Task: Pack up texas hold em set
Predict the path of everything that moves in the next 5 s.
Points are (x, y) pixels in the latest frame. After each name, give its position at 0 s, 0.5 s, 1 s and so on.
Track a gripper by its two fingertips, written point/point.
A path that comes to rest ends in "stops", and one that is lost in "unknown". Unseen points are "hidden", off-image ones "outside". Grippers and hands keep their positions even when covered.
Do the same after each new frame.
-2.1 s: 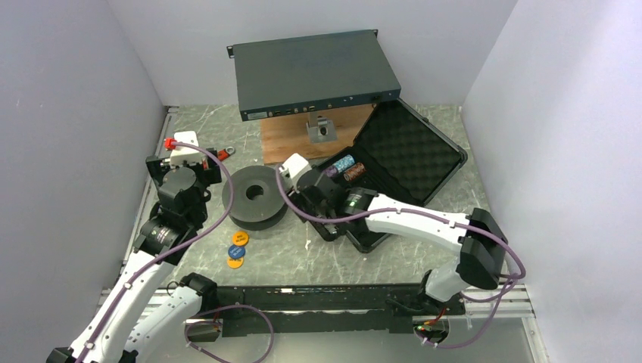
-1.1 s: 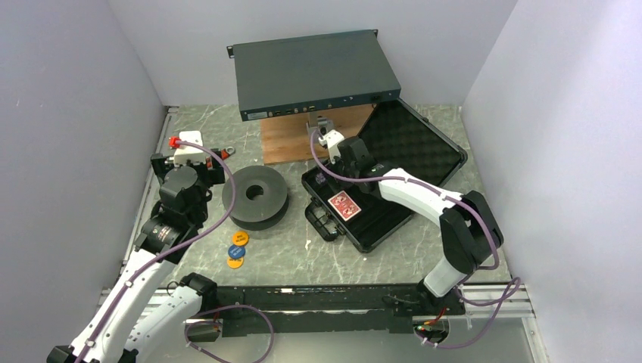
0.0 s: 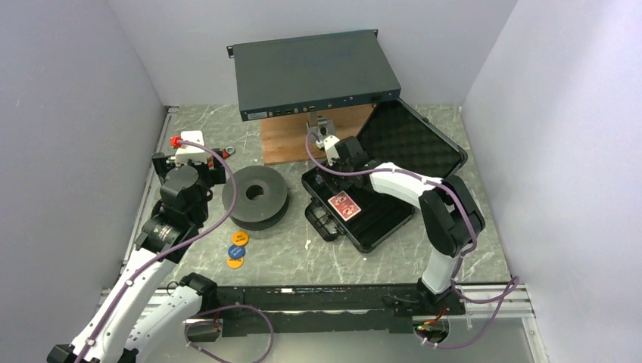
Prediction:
robot's left gripper: (174, 160)/(211, 157) (176, 159)/(213, 157) (176, 159)/(213, 157) (176, 159)/(213, 157) (176, 159)/(213, 157) (175, 159)/(212, 157) (175, 159)/(212, 157) (175, 159)/(213, 157) (181, 160)/(218, 160) (201, 160)/(236, 166) (213, 214)/(244, 215)
robot's right gripper: (330, 187)/(344, 175) (332, 188)/(346, 177) (331, 184)/(347, 173) (328, 180)/(349, 166) (316, 177)/(335, 165) (320, 182)/(321, 181) (329, 187)/(330, 187) (331, 188)/(331, 188) (320, 178)/(336, 170) (322, 182)/(348, 168) (324, 183)/(350, 168)

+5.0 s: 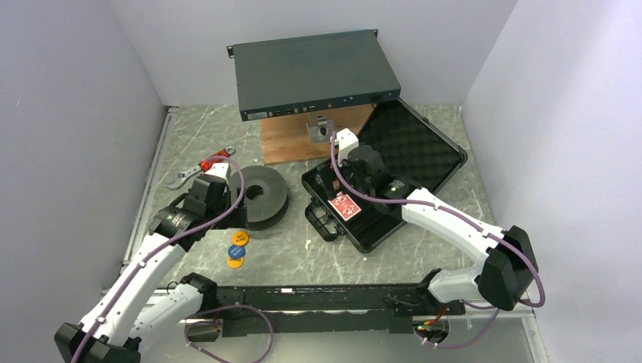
robot's left gripper: (213, 217)/(244, 217) (216, 240)/(246, 232) (225, 243)/(250, 236) (226, 245)/(249, 239) (228, 243)/(249, 239) (231, 241)/(249, 237) (233, 241)/(247, 238) (234, 240)/(249, 237) (236, 240)/(250, 238) (245, 238)/(259, 237) (268, 221)/(282, 223)
robot's right gripper: (324, 183)/(350, 168) (324, 183)/(350, 168) (324, 183)/(350, 168) (324, 183)/(350, 168) (324, 184)/(350, 169) (324, 185)/(349, 170) (324, 185)/(349, 171) (324, 185)/(349, 170) (324, 185)/(349, 170) (328, 183)/(354, 169) (336, 174)/(365, 163)

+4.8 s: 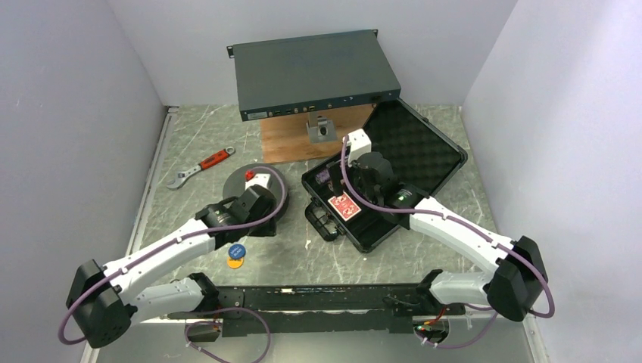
robot's left gripper: (260, 226)/(274, 227) (286, 209)/(301, 211) (325, 196)/(338, 199) (349, 189)/(362, 192) (364, 186)/(376, 190) (363, 184)/(374, 188) (355, 183)/(375, 192) (338, 192)/(359, 204) (266, 236)/(288, 241) (231, 256)/(253, 255) (224, 256)/(245, 251)
robot's right gripper: (333, 176)/(361, 164) (350, 165)/(381, 159) (392, 151)/(424, 161) (396, 149)/(428, 160) (398, 149)/(429, 161) (399, 149)/(430, 161) (398, 150)/(430, 162) (396, 150)/(427, 161) (391, 152)/(423, 162) (389, 153)/(420, 163) (386, 155)/(418, 164)

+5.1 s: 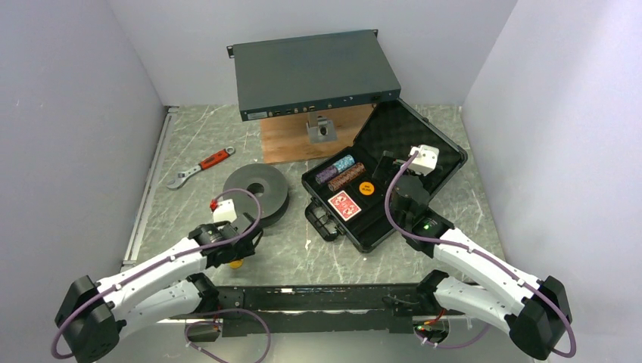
orange blind button: (235, 261) (239, 258) (250, 253) (260, 251) stops
black filament spool: (256, 195) (256, 195) (256, 195) (256, 195) (256, 192) (251, 183) (226, 167) stops
robot's left gripper: (224, 254)/(245, 248) (230, 253)/(249, 248) (263, 240)/(280, 240) (291, 236)/(308, 241) (268, 231)/(290, 232) (249, 217)/(270, 214) (204, 206)/(225, 194) (211, 204)/(233, 194) (255, 216)/(276, 218) (268, 226)/(287, 232) (266, 230)/(285, 235)

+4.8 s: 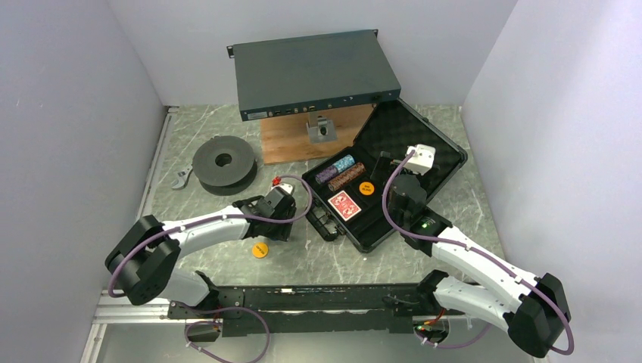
blue blind button: hidden hidden (276, 233) hidden hidden (284, 227) (303, 216) (325, 205) hidden hidden (368, 194)
robot's left gripper: (266, 229)/(284, 234) (269, 230)/(286, 235) (271, 228)/(286, 231) (272, 228)/(286, 231) (270, 231)/(284, 234) (276, 222)/(290, 226) (298, 205)/(311, 209) (323, 194)/(336, 199) (343, 189)/(356, 193) (360, 183)/(372, 188) (364, 182)/(377, 187)
robot's right gripper: (384, 156)/(416, 164) (384, 156)/(416, 164) (384, 156)/(416, 164) (384, 156)/(416, 164) (384, 156)/(416, 164) (385, 156)/(416, 164) (388, 154)/(419, 163) (397, 151)/(428, 164) (414, 151)/(440, 171) stops

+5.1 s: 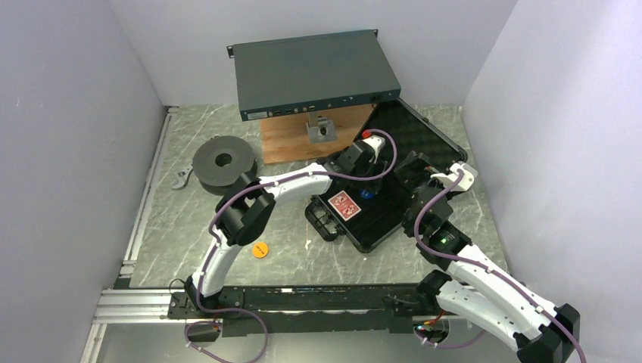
robot's left gripper: (362, 180)/(380, 188) (354, 187)/(376, 197) (332, 182)/(356, 194) (257, 191)/(288, 203) (206, 191)/(240, 197) (186, 198)/(221, 198) (177, 199)/(213, 196) (172, 200)/(208, 195) (159, 207)/(195, 198) (152, 210)/(189, 198) (152, 210)/(189, 198)
robot's right gripper: (413, 151)/(440, 170) (415, 149)/(443, 167) (401, 142)/(432, 156) (347, 162)/(377, 159) (309, 194)/(336, 179) (286, 230)/(307, 207) (263, 257)/(278, 229) (257, 261)/(272, 234) (252, 257)/(266, 235) (255, 255)/(267, 238) (254, 260)/(265, 243)

